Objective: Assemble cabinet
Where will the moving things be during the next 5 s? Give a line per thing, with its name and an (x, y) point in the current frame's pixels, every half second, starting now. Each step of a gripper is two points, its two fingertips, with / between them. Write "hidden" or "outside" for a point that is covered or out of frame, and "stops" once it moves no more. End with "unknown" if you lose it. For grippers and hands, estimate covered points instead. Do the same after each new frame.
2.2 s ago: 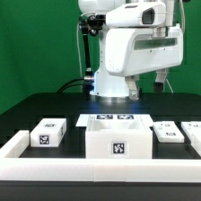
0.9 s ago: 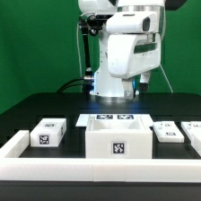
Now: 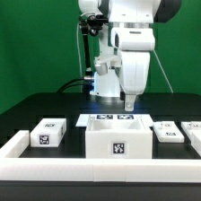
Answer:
white open cabinet body: (118, 138) (118, 138) (118, 138) (118, 138) (118, 138) (130, 142) (150, 145) (168, 147) (172, 147) (174, 147) (174, 147)
gripper: (128, 111)/(124, 102) (126, 127)/(124, 115) (127, 130)/(126, 121) (126, 125)/(126, 125) (126, 125)/(126, 125) (132, 129)/(132, 129) (159, 131)/(159, 130) (171, 133)/(170, 132) (178, 132)/(178, 131) (178, 135)/(176, 129) (180, 140)/(174, 126)

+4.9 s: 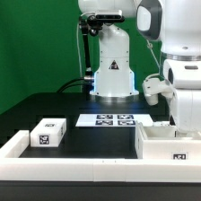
gripper: (180, 140)/(174, 126) (179, 140)/(174, 125) (182, 113)/(176, 103) outside/(195, 101) outside/(195, 105) (199, 124)/(193, 114) (199, 128)/(194, 117) (197, 123)/(196, 122) (197, 122)/(196, 122) (197, 124)/(195, 121) (199, 128)/(193, 117)

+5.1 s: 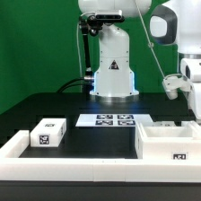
white door panel with handle: (197, 132) (195, 132) (193, 132) (194, 131) (194, 127) (188, 114) (177, 108) (175, 111) (174, 112) (174, 113) (175, 116)
gripper: (199, 128)/(193, 117) (199, 132)/(193, 121) (199, 130)/(196, 124) (198, 127)/(198, 126) (199, 127)/(198, 126) (192, 109)/(192, 108) (179, 105)/(179, 104) (177, 108)/(177, 107) (176, 109)/(175, 108) (176, 109)/(175, 108) (179, 112)/(179, 111)

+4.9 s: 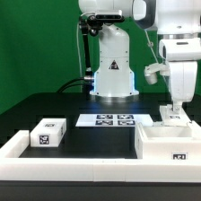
white door panel with handle: (175, 116) (177, 119) (178, 121) (181, 126) (183, 131) stops
gripper: (178, 111)/(177, 110) (180, 115)/(179, 114) (180, 115)/(180, 114) (185, 123)/(185, 122) (188, 128)/(188, 127) (187, 128)/(186, 127) (188, 128)/(186, 124) (186, 108)/(183, 100) (186, 111)/(183, 102) (179, 104)/(176, 98) (177, 106)/(175, 100)

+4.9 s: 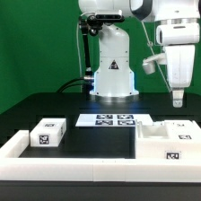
white door panel with handle: (169, 132) (169, 132) (168, 132) (168, 132) (168, 132) (167, 131) (167, 129) (163, 122) (153, 116) (149, 115) (144, 116)
gripper: (178, 105)/(175, 99) (173, 112)/(171, 105) (170, 117)/(169, 109) (169, 128)/(167, 119) (167, 129)/(166, 121) (167, 126)/(167, 124) (167, 125)/(167, 124) (162, 113)/(162, 112) (149, 108)/(149, 107) (147, 109)/(147, 108) (147, 110)/(146, 109)

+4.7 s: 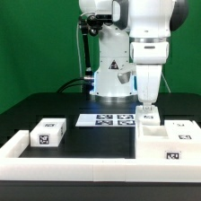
white door panel with handle: (148, 116) (141, 116) (141, 115) (147, 115) (150, 116) (151, 117) (151, 119) (152, 120) (154, 123) (155, 126) (156, 130)
gripper: (148, 110)/(148, 109) (141, 110)/(141, 109) (136, 110)/(136, 110) (149, 109)/(149, 108) (149, 110)/(148, 110) (148, 111)/(148, 110) (149, 114)/(149, 114) (150, 114)/(150, 114) (152, 117)/(152, 116) (152, 120)/(152, 119) (154, 124)/(153, 123)

